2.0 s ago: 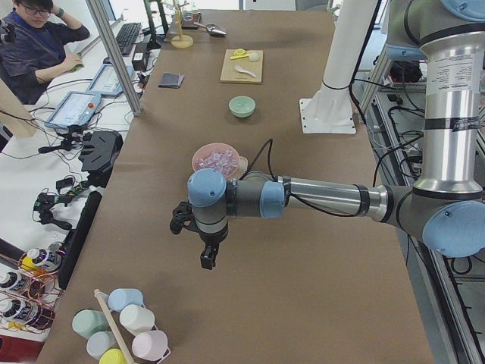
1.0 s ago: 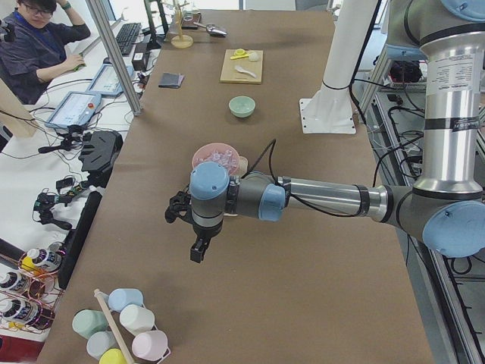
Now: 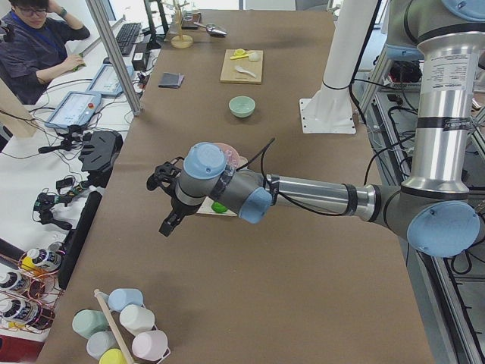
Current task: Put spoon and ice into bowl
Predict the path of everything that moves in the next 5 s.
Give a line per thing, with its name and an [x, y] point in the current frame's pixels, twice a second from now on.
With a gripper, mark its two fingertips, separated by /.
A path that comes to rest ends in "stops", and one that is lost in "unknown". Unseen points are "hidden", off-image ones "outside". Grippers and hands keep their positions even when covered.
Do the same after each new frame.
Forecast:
clear ice cube: hidden hidden hidden [211, 165] [211, 165] [211, 165] [211, 165] [211, 165] [211, 162] [212, 158] [214, 153]
robot's left gripper: [168, 232]/[186, 210] [175, 200]/[191, 182] [192, 172]/[203, 153] [202, 162]/[212, 146] [208, 163]/[217, 149] [209, 164]/[218, 151] [209, 164]/[217, 151] [209, 164]/[217, 153] [210, 162]/[215, 156] [211, 159]/[214, 155] [212, 153]/[215, 148]
robot's right gripper: outside outside [234, 8]/[232, 3] [232, 20]/[231, 14] stops

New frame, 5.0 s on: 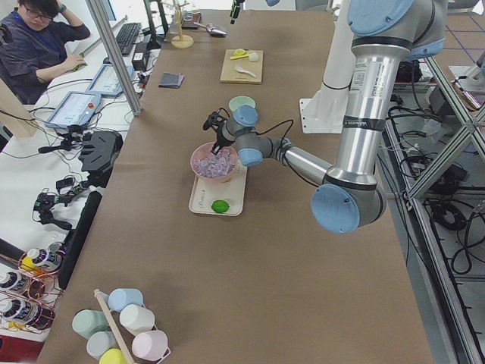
clear ice cube: [214, 153] [214, 138] [225, 126] [236, 114] hidden hidden hidden hidden hidden [242, 111] [242, 111]
robot's left gripper: [212, 152]/[215, 148] [210, 134]/[213, 129] [218, 113]/[220, 108] [234, 108]/[235, 103] [240, 108]/[241, 103] [238, 103]/[243, 88] [220, 119]/[226, 103] [192, 162]/[203, 146] [177, 196]/[192, 180] stops
robot's right gripper: [232, 24]/[231, 17] [232, 24]/[231, 18] [232, 24]/[231, 18] [232, 25]/[231, 18] [232, 25]/[231, 18] [232, 27]/[232, 20] [233, 37]/[237, 31] [240, 54]/[245, 47] [246, 69]/[251, 61] [246, 74]/[249, 69] [246, 74]/[249, 69]

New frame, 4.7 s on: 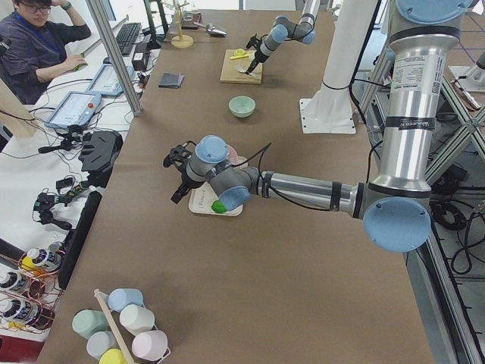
white spoon: [245, 71] [245, 71] [245, 71] [244, 73] [243, 75] [242, 78] [242, 86] [243, 94] [246, 102] stops
robot's left gripper: [176, 199]/[191, 183] [176, 200]/[191, 183] [177, 200]/[192, 184] [177, 200]/[191, 184] [177, 200]/[192, 184] [176, 200]/[191, 183] [176, 199]/[191, 183] [176, 199]/[191, 183] [176, 200]/[191, 184] [177, 204]/[191, 187] [185, 216]/[197, 196]
robot's right gripper: [246, 74]/[249, 69] [246, 75]/[249, 70] [247, 74]/[249, 72] [247, 73]/[248, 72] [246, 74]/[247, 72] [249, 79]/[248, 77] [249, 87]/[248, 85] [249, 95]/[247, 93] [252, 98]/[248, 93] [247, 93]/[240, 82] [224, 69]/[222, 59]

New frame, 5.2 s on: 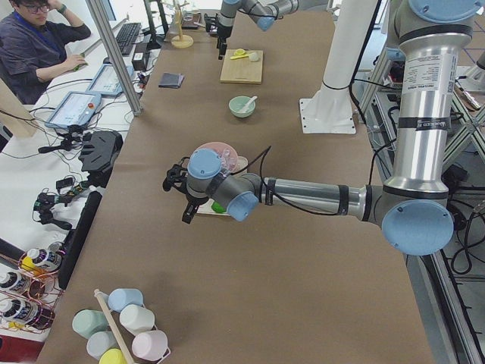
robot's left gripper: [189, 219]/[200, 197] [205, 261]/[214, 236] [214, 260]/[219, 235] [213, 243]/[220, 219] [214, 250]/[220, 224] [214, 259]/[218, 232] [210, 259]/[215, 232] [210, 264]/[215, 237] stops
robot's right gripper: [220, 60]/[218, 49] [218, 35]/[216, 27] [221, 19]/[218, 10] [232, 10]/[229, 2] [240, 5]/outside [242, 3]/outside [243, 5]/outside [243, 7]/[241, 0] stops

